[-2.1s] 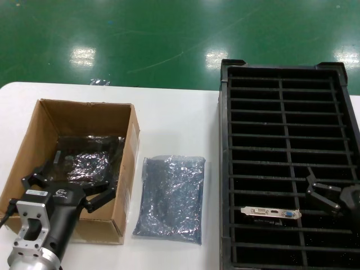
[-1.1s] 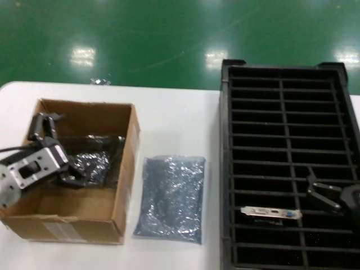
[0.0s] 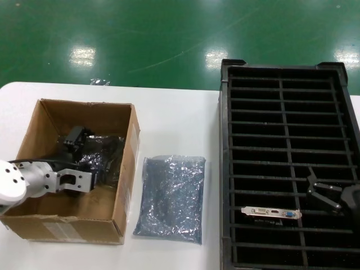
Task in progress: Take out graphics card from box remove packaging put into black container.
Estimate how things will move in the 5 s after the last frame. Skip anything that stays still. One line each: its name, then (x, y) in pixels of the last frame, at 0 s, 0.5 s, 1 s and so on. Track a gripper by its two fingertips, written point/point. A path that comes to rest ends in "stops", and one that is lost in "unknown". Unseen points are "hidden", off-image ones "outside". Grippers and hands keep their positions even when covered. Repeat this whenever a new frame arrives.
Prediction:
graphics card: (84, 163) (85, 162) (87, 159) (88, 155) (90, 149) (100, 135) (109, 121) (116, 111) (114, 118) stops
translucent antistatic bag: (86, 162) (87, 161) (88, 158) (89, 155) (92, 149) (100, 135) (108, 121) (113, 110) (109, 116) stops
robot's left gripper: (90, 130)/(86, 176) (89, 138)/(85, 181) (85, 143)/(82, 171) (83, 149)/(81, 162) (75, 140)/(74, 144) (66, 108)/(66, 111) (62, 83)/(63, 87) (86, 94)/(87, 97) stops
robot's right gripper: (311, 168)/outside (311, 168)/outside (311, 168)/outside (311, 168)/outside (311, 168)/outside (311, 168)/outside (311, 168)/outside (311, 168)/outside (296, 160)/(357, 149) (229, 182)/(277, 152) (180, 183)/(208, 155)

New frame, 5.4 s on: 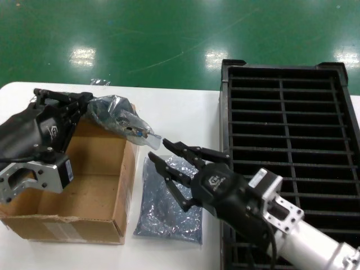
robot's right gripper: (154, 153)/(167, 141) (138, 136)/(142, 132) (129, 133)/(131, 131) (126, 134)/(128, 132) (127, 127)/(129, 125) (141, 123)/(143, 120) (124, 131)/(126, 128) (120, 135)/(122, 132) (125, 124)/(127, 122) (131, 125)/(133, 122) (122, 128)/(125, 124)

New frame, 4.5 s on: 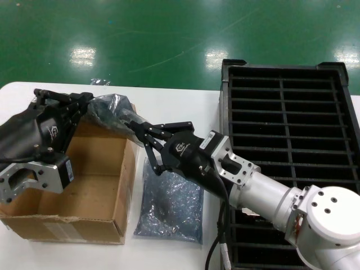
graphics card: (114, 116) (110, 119) (110, 122) (109, 122) (107, 124) (107, 124) (107, 122) (109, 120) (115, 120) (129, 125) (187, 131)
translucent antistatic bag: (109, 114) (104, 116) (103, 118) (102, 118) (100, 118) (100, 117) (99, 115) (98, 108) (105, 106) (113, 104) (112, 95)
robot's right gripper: (131, 125)/(133, 122) (123, 127)/(126, 124) (116, 136)/(126, 123) (113, 140)/(121, 130) (109, 141)/(114, 135) (105, 141)/(116, 128) (106, 136)/(116, 125) (118, 130)/(124, 125) (127, 134)/(133, 128) (134, 136)/(140, 129) (200, 134)/(205, 127)

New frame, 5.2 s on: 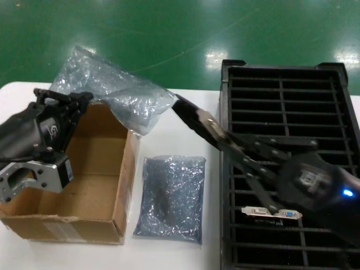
graphics card: (215, 134) (251, 161) (247, 176) (244, 190) (255, 212) (272, 240) (276, 241) (275, 232) (277, 231) (278, 230) (280, 230)
robot's right gripper: (231, 144)/(237, 136) (268, 172)/(273, 164) (264, 170)/(269, 162) (247, 195)/(249, 186) (262, 211)/(261, 202) (285, 255)/(284, 245) (285, 242)/(284, 233) (286, 231)/(285, 223) (293, 233)/(292, 225) (291, 233)/(290, 225) (293, 230)/(292, 222)

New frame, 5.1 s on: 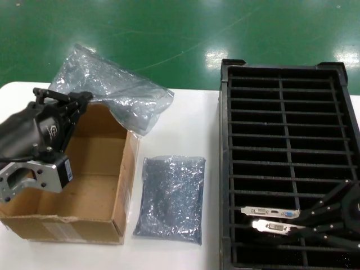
graphics card: (280, 229) (285, 228) (290, 227) (282, 229) (276, 228) (274, 234) stops
translucent antistatic bag: (111, 91) (111, 91) (111, 91) (111, 91) (111, 91) (111, 91) (147, 83) (182, 100) (201, 167) (175, 176) (174, 206)
robot's left gripper: (86, 94)/(87, 98) (86, 94)/(87, 98) (86, 94)/(87, 98) (86, 94)/(87, 98) (86, 94)/(87, 98) (86, 94)/(87, 98) (95, 93)/(96, 96) (156, 120)/(159, 122) (181, 181)/(184, 181) (160, 178)/(166, 179) (143, 139)/(164, 146)
robot's right gripper: (294, 229)/(293, 222) (299, 228)/(299, 221) (307, 225)/(306, 217) (297, 227)/(296, 220) (286, 225)/(285, 218) (289, 228)/(287, 212) (294, 235)/(290, 200) (301, 246)/(295, 188) (306, 250)/(298, 183) stops

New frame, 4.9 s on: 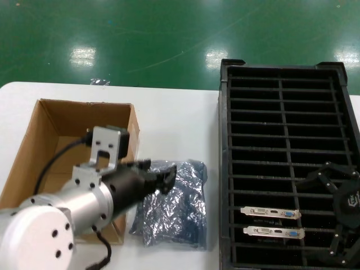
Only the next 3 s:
translucent antistatic bag: (174, 205) (174, 210) (174, 211) (173, 212) stops
robot's left gripper: (152, 159)/(168, 163) (56, 52)/(98, 82) (88, 61)/(138, 100) (106, 74)/(162, 114) (101, 90)/(160, 123) (78, 117)/(139, 136) (50, 155)/(110, 161)
robot's right gripper: (306, 251)/(298, 183) (303, 249)/(296, 182) (263, 224)/(271, 162) (238, 195)/(263, 141) (239, 171)/(280, 129) (265, 160)/(318, 135) (306, 168)/outside

